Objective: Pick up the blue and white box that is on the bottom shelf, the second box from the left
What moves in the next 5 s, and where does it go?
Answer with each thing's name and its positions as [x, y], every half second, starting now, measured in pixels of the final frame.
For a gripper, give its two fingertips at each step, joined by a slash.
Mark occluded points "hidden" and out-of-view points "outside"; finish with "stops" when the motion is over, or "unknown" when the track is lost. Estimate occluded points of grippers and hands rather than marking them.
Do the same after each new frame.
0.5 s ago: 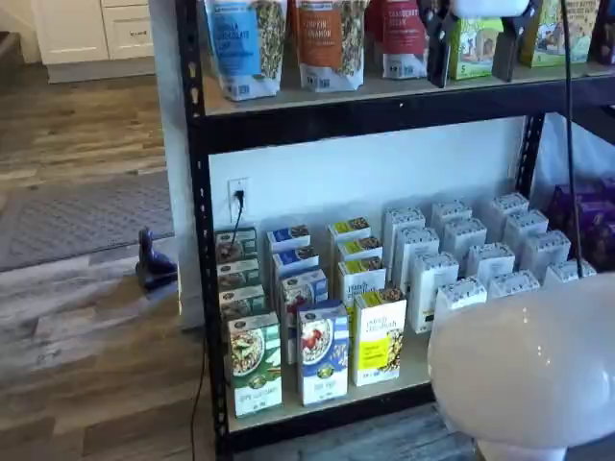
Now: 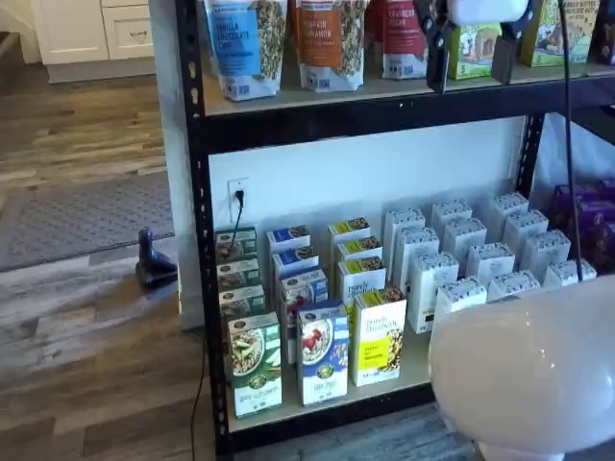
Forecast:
robot gripper: [437, 91]/[502, 84] [420, 140]/[481, 132] [404, 188]/[461, 180] [387, 238]/[441, 228] [373, 275]/[425, 264] [357, 297]/[408, 286] [349, 309]/[398, 299] [345, 315]/[394, 305] [342, 321]/[389, 311] [343, 330]/[389, 318] [344, 337]/[390, 324]

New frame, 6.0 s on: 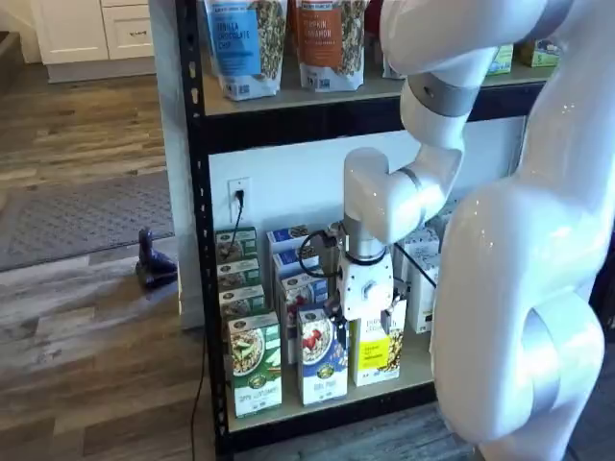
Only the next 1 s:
robot gripper: [343, 348]/[386, 333] [332, 345]/[376, 333] [322, 338]/[363, 327]

